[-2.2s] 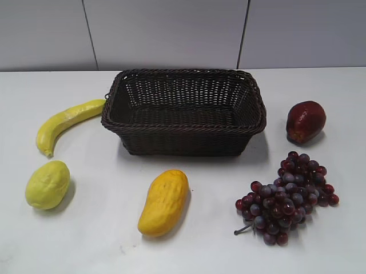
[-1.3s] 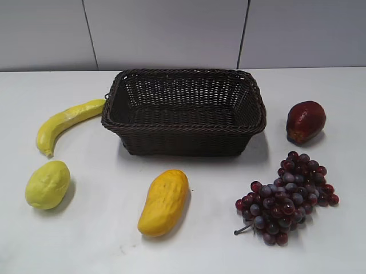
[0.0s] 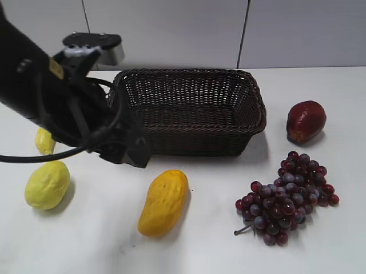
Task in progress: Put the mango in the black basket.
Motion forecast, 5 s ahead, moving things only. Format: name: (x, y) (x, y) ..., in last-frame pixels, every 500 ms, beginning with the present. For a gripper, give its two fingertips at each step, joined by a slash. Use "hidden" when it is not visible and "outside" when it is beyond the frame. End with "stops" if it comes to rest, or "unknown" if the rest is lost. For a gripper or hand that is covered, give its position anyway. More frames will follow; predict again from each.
orange-yellow mango: (164, 203) (161, 200) (158, 197) (159, 179) (165, 142) (185, 31) (186, 62) (188, 93) (189, 114) stops
black robot gripper: (144, 166)/(119, 162) (154, 186)/(125, 177) (165, 207)/(130, 193) (173, 201)/(135, 184) (178, 163)/(140, 143) (197, 56)/(160, 37) (189, 63)/(153, 46) (180, 70)/(147, 54) (140, 62)/(105, 46) (53, 30)/(10, 13) outside

